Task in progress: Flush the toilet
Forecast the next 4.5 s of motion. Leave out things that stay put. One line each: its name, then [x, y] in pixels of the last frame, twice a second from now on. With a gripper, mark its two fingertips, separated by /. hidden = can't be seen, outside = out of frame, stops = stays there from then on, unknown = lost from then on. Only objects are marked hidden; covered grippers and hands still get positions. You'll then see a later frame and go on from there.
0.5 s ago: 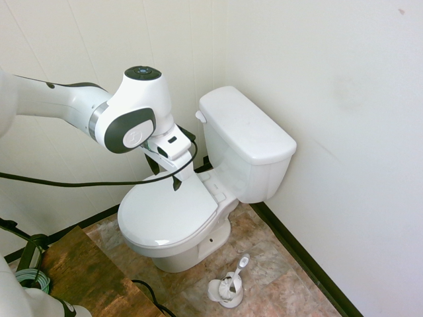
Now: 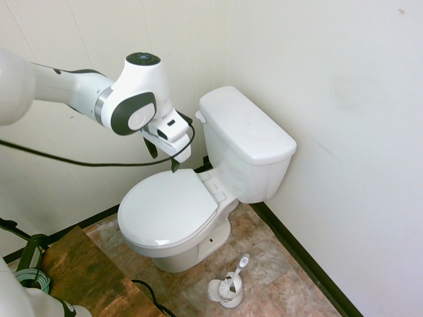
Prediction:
robot gripper: [155, 158]/[173, 173] [168, 134]/[184, 147] [182, 109]/[195, 120] [189, 104]/[200, 113] [194, 103]/[200, 109] [196, 106]/[199, 109] [197, 110]/[199, 112] [198, 116]/[200, 117] [198, 116]/[199, 116] [196, 109]/[198, 110]

